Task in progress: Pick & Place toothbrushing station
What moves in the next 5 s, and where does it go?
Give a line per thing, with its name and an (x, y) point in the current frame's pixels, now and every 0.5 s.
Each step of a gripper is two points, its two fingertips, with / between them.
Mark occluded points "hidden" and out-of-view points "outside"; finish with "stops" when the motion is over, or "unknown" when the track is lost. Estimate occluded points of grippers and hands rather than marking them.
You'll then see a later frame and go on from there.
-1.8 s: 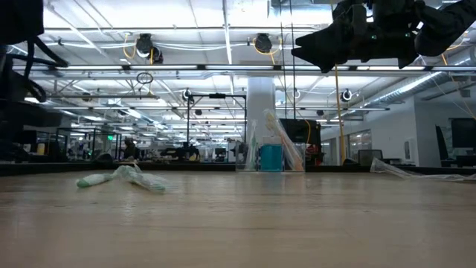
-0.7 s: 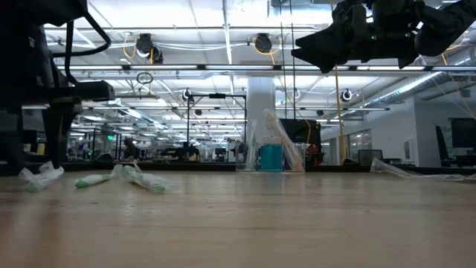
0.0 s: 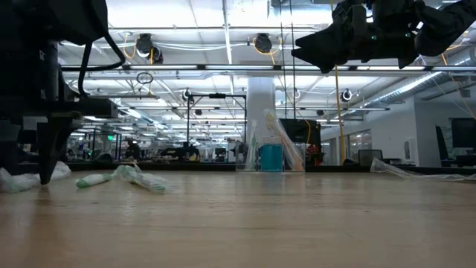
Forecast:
plastic-wrapped pale green toothbrush: (33, 178) (60, 165) (147, 103) (217, 63) (236, 69) (235, 69) (234, 69) (242, 79) (257, 111) (253, 124) (250, 138)
robot's left gripper: (19, 184)/(49, 182) (58, 169)/(62, 169) (149, 102)/(152, 101) (213, 71)/(214, 70) (233, 81)/(233, 80) (233, 80)/(234, 79) (233, 73)/(237, 70) (216, 41)/(224, 26) (205, 53)/(213, 41) (202, 53)/(211, 43) (200, 55)/(210, 45)
robot's right gripper: (297, 41)/(293, 51) (297, 42)/(293, 52) (295, 39)/(292, 50) (275, 35)/(272, 48) (253, 31)/(252, 47) (250, 35)/(249, 42) (249, 40)/(249, 42) (249, 55)/(249, 56) (259, 81)/(259, 81) (252, 103)/(253, 103) (250, 110)/(250, 110)

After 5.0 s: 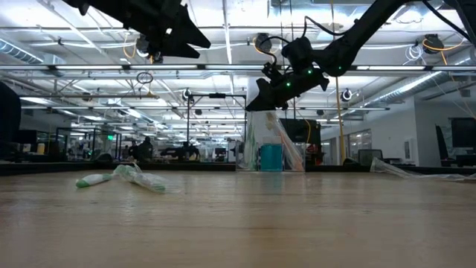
green and white toothbrush: (100, 179) (100, 179) (100, 179) (100, 179) (100, 179) (100, 179) (100, 179) (90, 179) (75, 179) (75, 179) (80, 175)
robot's left gripper: (200, 55)/(210, 45) (200, 55)/(210, 45) (200, 56)/(210, 45) (183, 85)/(192, 74) (134, 130)/(154, 123) (102, 164)/(132, 164) (105, 172)/(126, 173) (112, 172)/(122, 173) (97, 176)/(118, 175) (55, 176)/(85, 178) (74, 177)/(86, 178)
robot's right gripper: (250, 110)/(250, 110) (246, 110)/(248, 111) (248, 98)/(256, 97) (243, 78)/(248, 82) (258, 45)/(258, 53) (271, 50)/(272, 57) (278, 57)/(278, 65) stops

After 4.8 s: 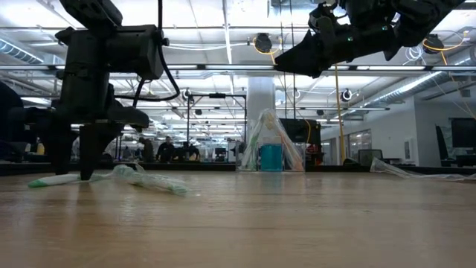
green and white toothbrush: (74, 179) (88, 170) (101, 161) (176, 98) (204, 78) (216, 73) (223, 72) (226, 72) (226, 72) (226, 73) (232, 86)
robot's left gripper: (58, 177)/(80, 178) (85, 177)/(87, 177) (101, 166)/(102, 166) (178, 101)/(178, 100) (219, 71)/(219, 71) (220, 72)/(220, 72) (225, 67)/(226, 67) (229, 69)/(229, 69) (228, 72)/(228, 72) (228, 72)/(228, 71) (222, 56)/(229, 45)
robot's right gripper: (279, 59)/(279, 67) (279, 59)/(279, 67) (279, 59)/(279, 67) (272, 62)/(273, 70) (253, 45)/(254, 58) (240, 29)/(241, 44) (239, 32)/(240, 44) (239, 37)/(240, 47) (239, 39)/(240, 45) (240, 39)/(240, 41) (238, 48)/(238, 49)

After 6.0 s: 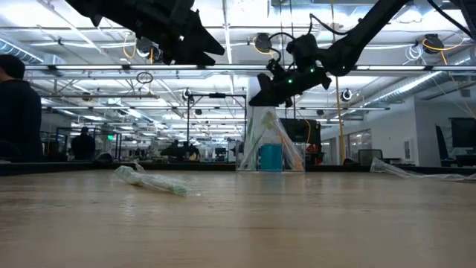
green and white toothbrush: (251, 131) (251, 140) stops
plastic-wrapped green toothbrush: (151, 181) (151, 181) (151, 181) (151, 181) (151, 181) (151, 181) (156, 181) (172, 179) (176, 179) (189, 178) (199, 169)
robot's left gripper: (215, 62)/(223, 52) (214, 63)/(223, 53) (214, 63)/(223, 54) (213, 66)/(222, 56) (205, 84)/(210, 74) (121, 133)/(135, 118) (122, 183)/(145, 174) (207, 144)/(217, 135) (161, 172)/(182, 158) (175, 186)/(197, 171) (175, 197)/(184, 192)
robot's right gripper: (252, 105)/(253, 106) (250, 116)/(251, 117) (250, 115)/(253, 116) (247, 105)/(253, 106) (247, 75)/(252, 78) (254, 78)/(258, 80) (256, 76)/(259, 80) (257, 71)/(259, 75) (261, 63)/(263, 67) stops

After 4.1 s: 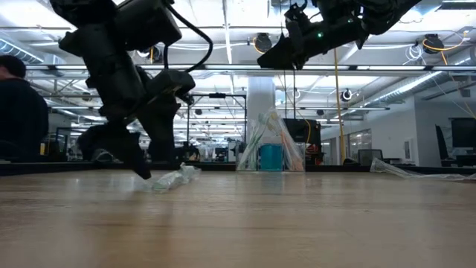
plastic-wrapped green toothbrush: (176, 179) (193, 178) (199, 165) (199, 143) (208, 118) (219, 92) (225, 76) (225, 76) (227, 77) (233, 87) (241, 108)
robot's left gripper: (152, 176)/(175, 163) (172, 194)/(195, 180) (178, 196)/(182, 194) (198, 144)/(198, 144) (216, 73)/(216, 73) (222, 69)/(222, 69) (222, 70)/(222, 70) (222, 70)/(222, 70) (224, 67)/(226, 66) (201, 17)/(203, 0) (193, 36)/(197, 24)
robot's right gripper: (261, 62)/(263, 66) (261, 63)/(263, 67) (261, 63)/(263, 67) (266, 70)/(268, 73) (273, 81)/(276, 85) (264, 54)/(265, 63) (244, 39)/(245, 53) (244, 43)/(245, 50) (245, 46)/(245, 47) (246, 58)/(247, 59) (257, 78)/(258, 78)

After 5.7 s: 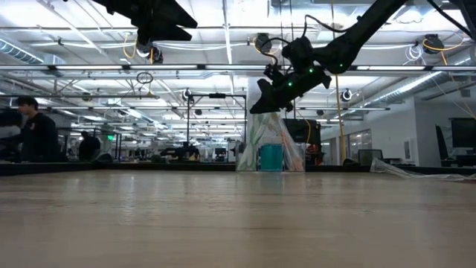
robot's left gripper: (192, 37)/(197, 26) (192, 36)/(197, 24) (182, 34)/(185, 23) (130, 31)/(130, 20) (125, 60)/(125, 49) (121, 80)/(120, 70) (120, 81)/(120, 70) (120, 84)/(119, 75) stops
robot's right gripper: (254, 114)/(255, 115) (255, 108)/(258, 109) (257, 87)/(265, 93) (313, 39)/(316, 48) (375, 8)/(374, 23) (362, 56)/(362, 69) (367, 51)/(357, 71) (364, 87)/(360, 96) stops

